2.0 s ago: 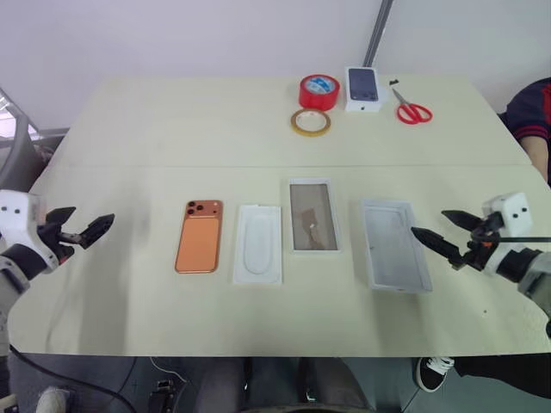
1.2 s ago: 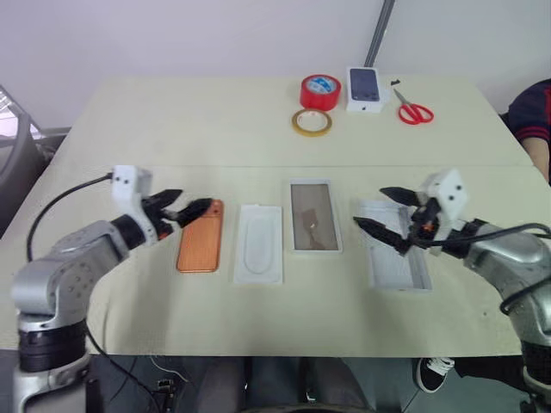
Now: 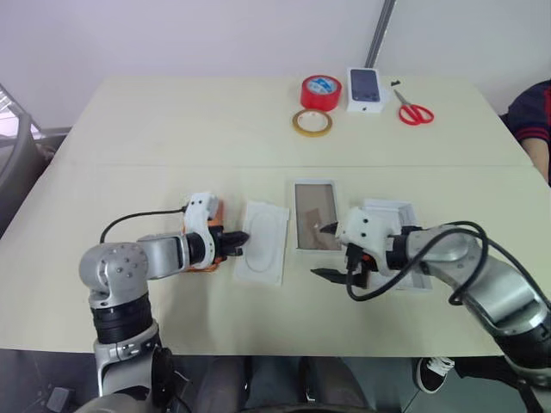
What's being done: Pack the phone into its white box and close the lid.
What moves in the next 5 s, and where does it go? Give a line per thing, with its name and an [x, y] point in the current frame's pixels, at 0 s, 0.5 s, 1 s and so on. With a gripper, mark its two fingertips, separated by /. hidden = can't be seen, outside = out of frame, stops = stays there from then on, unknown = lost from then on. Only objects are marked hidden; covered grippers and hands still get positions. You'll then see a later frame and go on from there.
white insert tray: [263, 243] [228, 198] [235, 183] [283, 219] [285, 225] stops
white box base: [317, 216] [313, 223] [285, 228] stops
left gripper: [250, 236]/[244, 238] [214, 195]/[209, 200] [220, 182]/[215, 186] [269, 213]/[263, 219] [255, 197]/[244, 202] [218, 254]/[200, 234] [214, 246]/[194, 228] [198, 237]/[182, 238] [207, 234]/[191, 239] [214, 228]/[198, 234] [201, 227]/[197, 231]
right gripper: [310, 270]/[319, 230] [305, 262]/[308, 255] [275, 270]/[276, 255] [321, 241]/[330, 212] [304, 207]/[305, 204] [281, 215]/[282, 212] [279, 231]/[281, 228] [229, 238]/[230, 234] [217, 241]/[218, 236] [218, 242]/[218, 237] [226, 239]/[226, 235]

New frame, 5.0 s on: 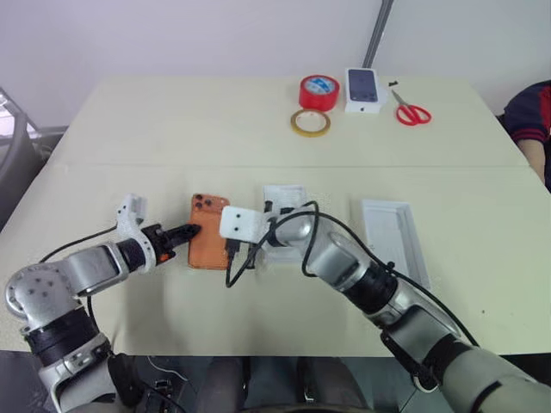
orange phone: [209, 231] [238, 200] [287, 217] [286, 220] [287, 223] [287, 223] [324, 242] [350, 257] stops
white box base: [287, 225] [287, 225] [287, 225] [287, 225] [287, 225] [287, 225] [324, 244] [351, 258] stops
white box lid with orange phone picture: [395, 245] [395, 245] [395, 245] [395, 245] [395, 245] [395, 245] [408, 250] [418, 253] [416, 250] [412, 232] [280, 205]
left gripper: [201, 227]/[197, 231] [228, 195]/[223, 201] [277, 210]/[272, 215] [281, 208]/[271, 215] [235, 203]/[220, 206] [265, 225]/[263, 227] [299, 244]/[296, 246] [324, 258]/[321, 259] [293, 231]/[290, 233] [285, 241]/[282, 243] [243, 208]/[240, 210]
right gripper: [226, 239]/[226, 235] [292, 201]/[294, 199] [349, 214]/[350, 212] [347, 213]/[349, 210] [333, 214]/[335, 212] [309, 227]/[310, 224] [344, 244]/[345, 240] [375, 251]/[376, 248] [376, 254]/[381, 231] [388, 245]/[386, 236] [273, 200]/[278, 204]

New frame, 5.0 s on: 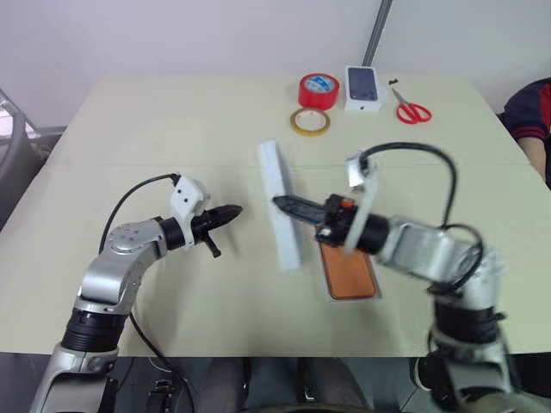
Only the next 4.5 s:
white box lid with orange phone picture: [280, 205] [312, 243] [328, 244] [333, 244] [348, 254] stops
left gripper: [243, 208]/[240, 210] [304, 237]/[301, 238] [300, 219]/[297, 220] [304, 241]/[301, 243] [316, 253]/[313, 254] [322, 252]/[319, 253] [321, 251]/[319, 252] [319, 250]/[317, 251] [320, 252]/[318, 253] [321, 256]/[319, 256]
right gripper: [273, 200]/[278, 204] [314, 214]/[319, 219] [368, 246]/[370, 243] [359, 237]/[361, 234] [372, 247]/[374, 244] [375, 256]/[377, 252] [375, 253]/[377, 250] [373, 251]/[375, 248] [373, 251]/[375, 248] [374, 256]/[375, 253]

